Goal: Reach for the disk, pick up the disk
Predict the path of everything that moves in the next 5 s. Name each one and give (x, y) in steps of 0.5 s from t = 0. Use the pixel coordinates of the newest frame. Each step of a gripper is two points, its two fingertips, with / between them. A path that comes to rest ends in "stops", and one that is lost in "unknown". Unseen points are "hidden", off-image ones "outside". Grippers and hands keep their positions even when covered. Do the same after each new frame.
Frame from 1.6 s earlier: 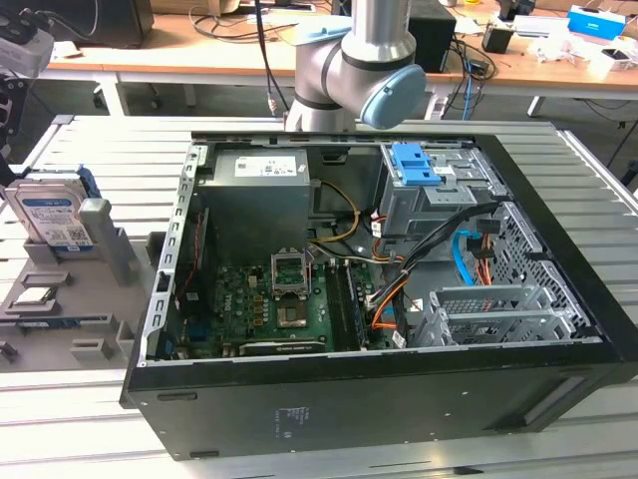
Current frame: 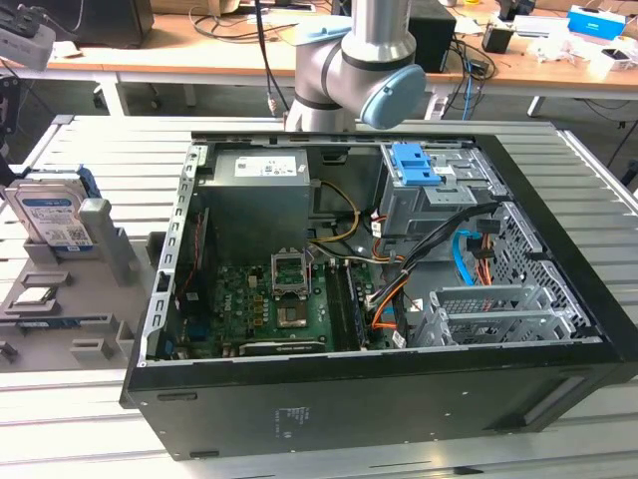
black robot gripper: (10, 184)/(12, 162) (10, 184)/(12, 161) (9, 184)/(13, 160) (8, 184)/(13, 159) (7, 183)/(14, 159) (5, 183)/(15, 158) (4, 183)/(16, 158) (4, 182)/(19, 157) (6, 180)/(23, 154) (8, 178)/(27, 152) (11, 180)/(31, 153)

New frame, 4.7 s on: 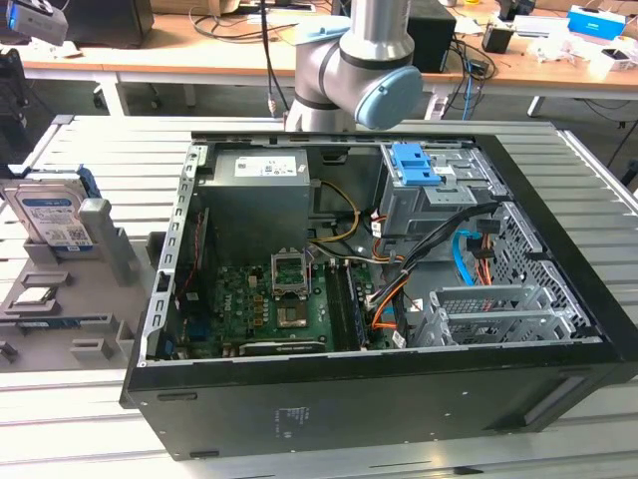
black robot gripper: (9, 178)/(29, 151) (13, 181)/(33, 154) (17, 184)/(37, 157) (20, 188)/(40, 161) (22, 191)/(42, 164) (26, 196)/(45, 169) (30, 191)/(48, 166) (31, 190)/(48, 165) (27, 195)/(44, 170) (28, 201)/(44, 176) (30, 207)/(45, 181)

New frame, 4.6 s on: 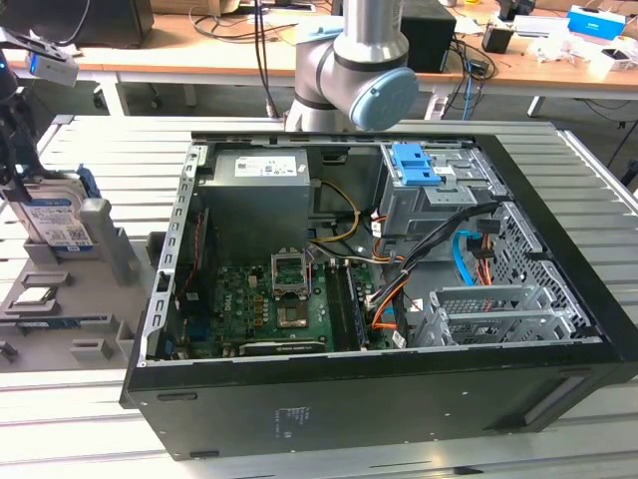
hard disk in blue caddy: (61, 215) (61, 215) (61, 214) (61, 214) (61, 214) (62, 214) (62, 214) (61, 212) (60, 209) (58, 204) (56, 198)
black robot gripper: (28, 203)/(44, 177) (30, 208)/(45, 182) (32, 211)/(45, 187) (33, 211)/(44, 189) (34, 210)/(43, 192) (35, 209)/(42, 194) (36, 209)/(41, 197) (35, 207)/(40, 195) (34, 204)/(39, 192) (31, 198)/(36, 186) (28, 192)/(33, 180)

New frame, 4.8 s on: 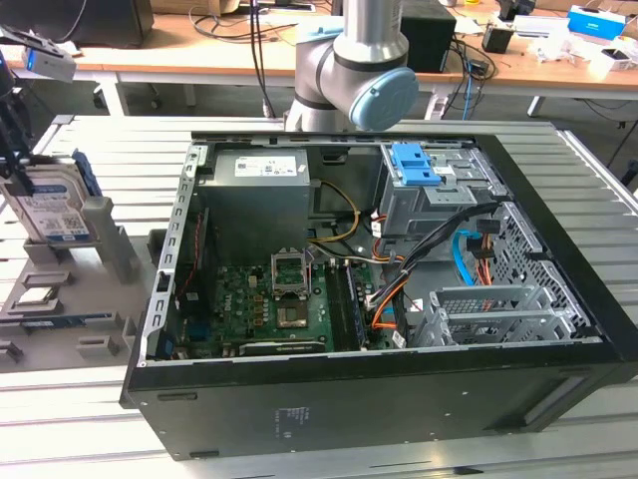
hard disk in blue caddy: (57, 201) (55, 194) (53, 188) (51, 182) (49, 175) (47, 169) (44, 162) (42, 156) (39, 147) (32, 129) (28, 117)
black robot gripper: (30, 195)/(35, 183) (26, 188)/(31, 176) (22, 181)/(27, 169) (18, 174)/(24, 162) (14, 167)/(20, 155) (10, 160)/(16, 148) (6, 153)/(12, 141) (2, 145)/(8, 133) (0, 140)/(6, 128) outside outside

